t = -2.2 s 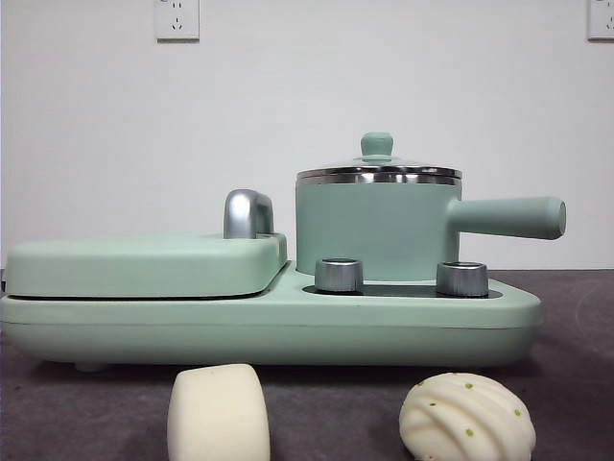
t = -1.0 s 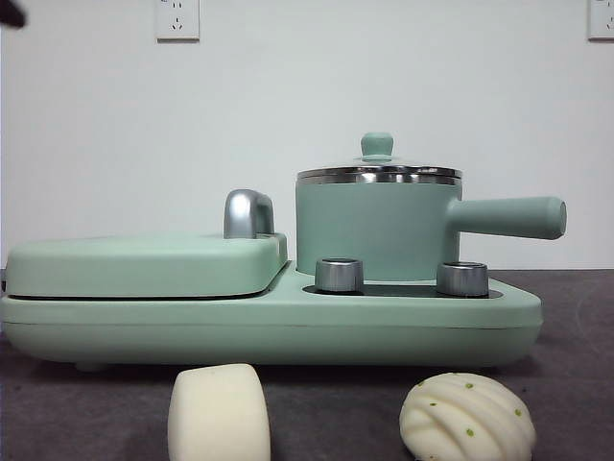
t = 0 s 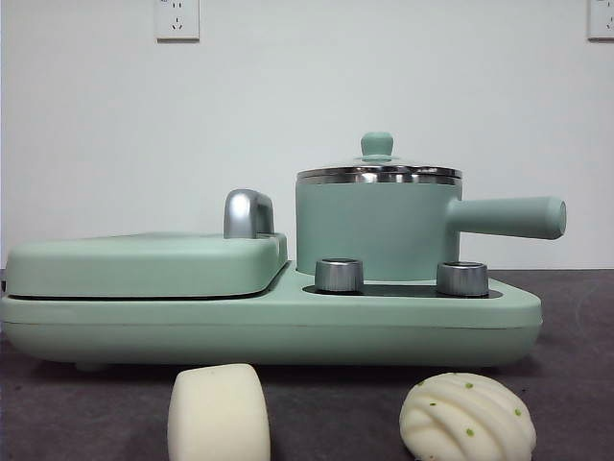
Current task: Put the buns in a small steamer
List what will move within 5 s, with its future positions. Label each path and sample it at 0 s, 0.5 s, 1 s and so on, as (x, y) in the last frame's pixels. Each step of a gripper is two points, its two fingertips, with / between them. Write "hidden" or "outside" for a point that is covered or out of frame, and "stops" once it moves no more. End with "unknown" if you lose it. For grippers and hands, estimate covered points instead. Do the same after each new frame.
glass lid with green knob: (379, 162) (379, 162) (379, 162) (379, 162) (379, 162) (379, 162) (379, 162) (379, 162) (373, 132) (365, 96) (273, 87)
left gripper: outside (107, 7)/(141, 0) (124, 27)/(165, 0) (177, 57)/(226, 2) (249, 86)/(306, 30) (293, 106)/(352, 67) (333, 130)/(394, 105) (351, 151)/(402, 135) (351, 120)/(392, 110) (347, 79)/(380, 73) (258, 71)/(285, 67)

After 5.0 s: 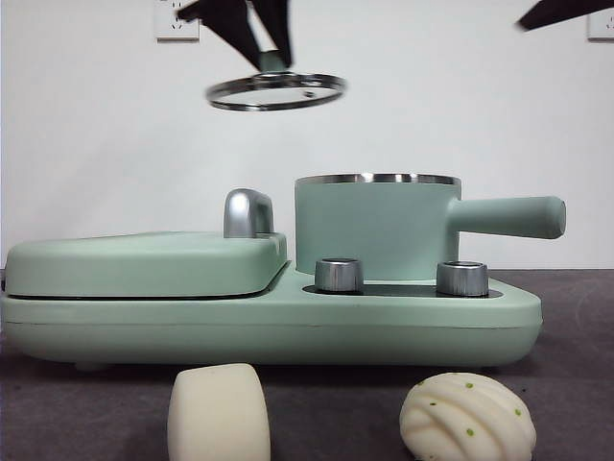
glass lid with green knob: (276, 86) (185, 95) (162, 96) (157, 97) (157, 97) (157, 97) (157, 97) (162, 97) (167, 96) stops
plain white bun: (219, 419) (219, 419) (226, 349) (264, 232) (358, 134) hidden hidden hidden hidden hidden hidden
swirled bun with green flecks: (467, 422) (467, 422) (467, 422) (467, 422) (467, 422) (467, 422) (467, 422) (467, 422) (467, 422) (467, 422) (459, 390)
left gripper: (262, 71)/(289, 66) (171, 80)/(198, 76) (149, 84)/(176, 80) (146, 85)/(173, 81) (146, 85)/(173, 81) (146, 85)/(173, 81) (146, 85)/(173, 81) (150, 84)/(177, 80) (155, 84)/(182, 80) stops
right gripper: (460, 0)/(517, 26) (161, 160)/(311, 225) (153, 290)/(277, 293) (233, 224)/(289, 210) (343, 151)/(376, 143) (339, 208)/(383, 209) (331, 130)/(401, 152) (459, 54)/(508, 75) (538, 181)/(581, 182) (450, 392)/(525, 371) (421, 418)/(494, 378)

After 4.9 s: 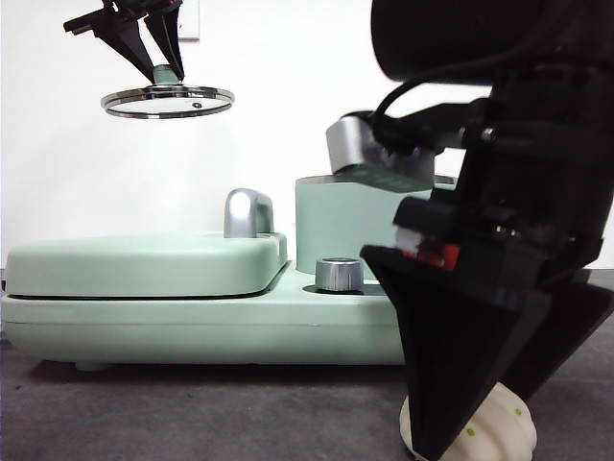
glass lid with green knob: (168, 96) (168, 96) (168, 96) (170, 96) (171, 96) (171, 96) (199, 93) (308, 74) (355, 81) (359, 118) (373, 140)
swirled bun with green flecks: (467, 422) (439, 309) (400, 91) hidden hidden hidden hidden hidden hidden hidden hidden
left gripper: (155, 84)/(182, 80) (155, 84)/(182, 80) (156, 84)/(182, 80) (158, 84)/(185, 80) (158, 84)/(185, 80) (159, 83)/(186, 80) (186, 80)/(213, 75) (289, 55)/(321, 48) (332, 61)/(369, 54) (339, 99)/(376, 94) (355, 124)/(389, 118)
right gripper: (429, 459)/(506, 415) (401, 311)/(466, 286) (378, 98)/(425, 90) (393, 180)/(426, 177) (389, 212)/(432, 211) (396, 156)/(442, 156) (518, 3)/(571, 19) outside outside outside outside

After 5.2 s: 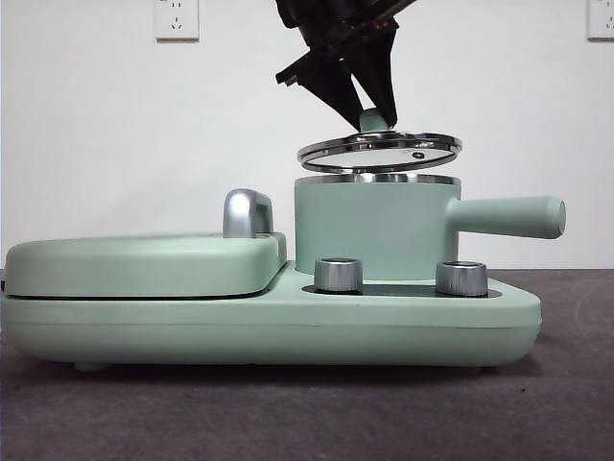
glass lid with green knob: (379, 147) (380, 157) (379, 162) stops
left gripper: (362, 132)/(394, 125) (364, 146)/(396, 141) (362, 154)/(395, 149) (349, 157)/(395, 144) outside outside outside outside outside outside outside

